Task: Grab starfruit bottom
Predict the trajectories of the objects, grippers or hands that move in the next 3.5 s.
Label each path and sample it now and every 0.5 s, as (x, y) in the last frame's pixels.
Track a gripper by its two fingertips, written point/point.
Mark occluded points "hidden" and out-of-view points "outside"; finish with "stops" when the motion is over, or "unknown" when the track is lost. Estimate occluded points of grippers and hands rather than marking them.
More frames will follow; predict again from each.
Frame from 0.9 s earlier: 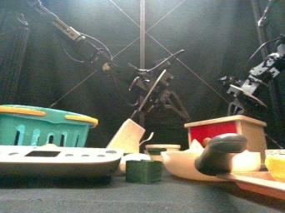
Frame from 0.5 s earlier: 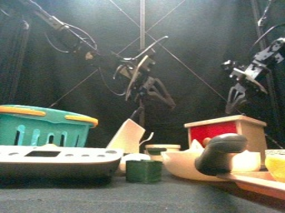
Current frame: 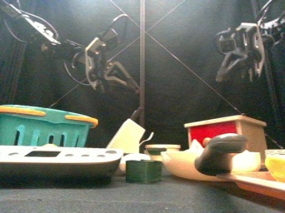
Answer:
cream pan with gray handle: (211, 162) (211, 162) (211, 162) (211, 162) (211, 162) (211, 162) (212, 162) (205, 161)
left gripper: (139, 91)/(137, 93) (104, 76)/(102, 79) (97, 79)/(94, 82) (89, 83)/(86, 86) (88, 85)/(85, 88) (87, 85)/(84, 89) (86, 86)/(83, 90) (85, 88)/(83, 91)
right gripper: (216, 80)/(220, 81) (211, 80)/(215, 81) (206, 97)/(211, 98) (201, 114)/(207, 115) (185, 121)/(210, 132) (180, 142)/(209, 152) (181, 157)/(212, 163) (189, 159)/(208, 162)

